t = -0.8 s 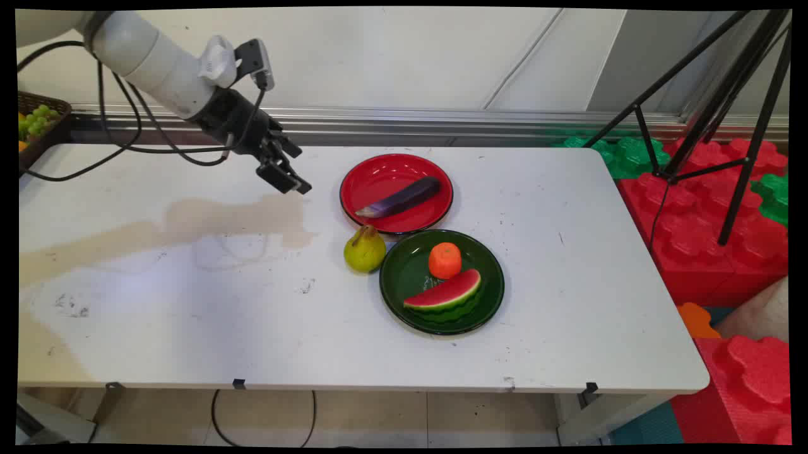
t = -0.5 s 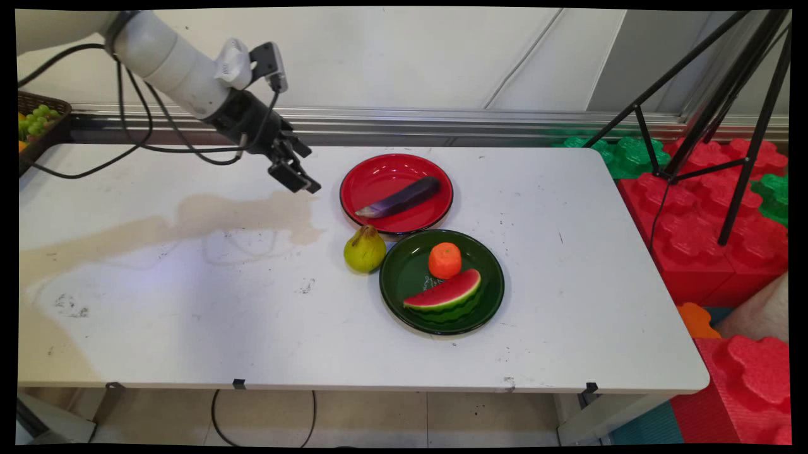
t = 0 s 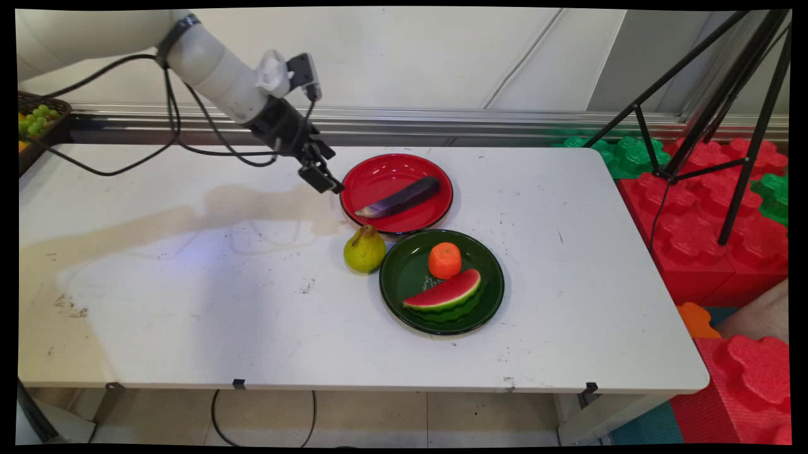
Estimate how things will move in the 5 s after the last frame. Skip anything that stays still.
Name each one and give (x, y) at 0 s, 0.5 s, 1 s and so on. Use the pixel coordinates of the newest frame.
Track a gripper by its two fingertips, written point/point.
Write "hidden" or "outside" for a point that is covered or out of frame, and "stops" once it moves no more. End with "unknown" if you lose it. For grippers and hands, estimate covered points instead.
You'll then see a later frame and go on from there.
purple eggplant: (403, 198) (403, 198) (403, 198) (403, 198) (403, 198) (405, 195) (407, 190) (402, 179) (391, 169) (365, 168) (338, 178)
robot gripper: (341, 190)/(332, 155) (366, 197)/(356, 164) (377, 202)/(367, 172) (384, 207)/(375, 180) (390, 211)/(383, 188) (393, 208)/(387, 189) (393, 202)/(388, 187) (387, 192)/(382, 178) (371, 181)/(368, 168) (345, 181)/(343, 167) (317, 190)/(316, 176)

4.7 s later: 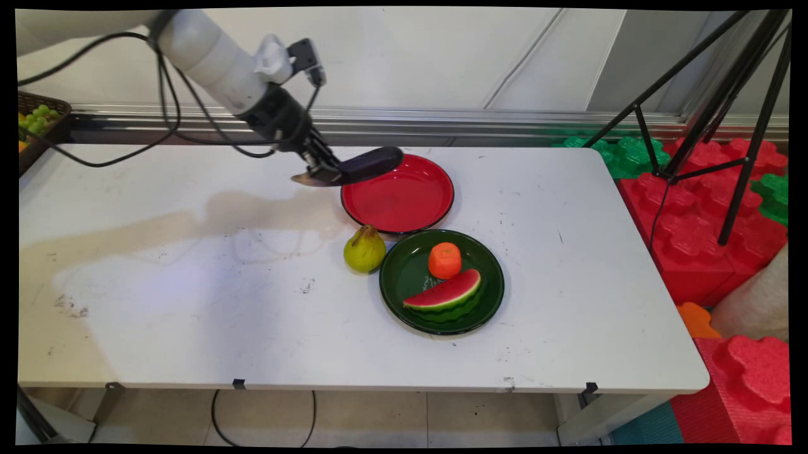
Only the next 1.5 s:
purple eggplant: (353, 168) (324, 187) (294, 206) (266, 223)
robot gripper: (332, 180)/(331, 166) (304, 199)/(302, 185) (275, 217)/(274, 203) (249, 235)/(247, 219)

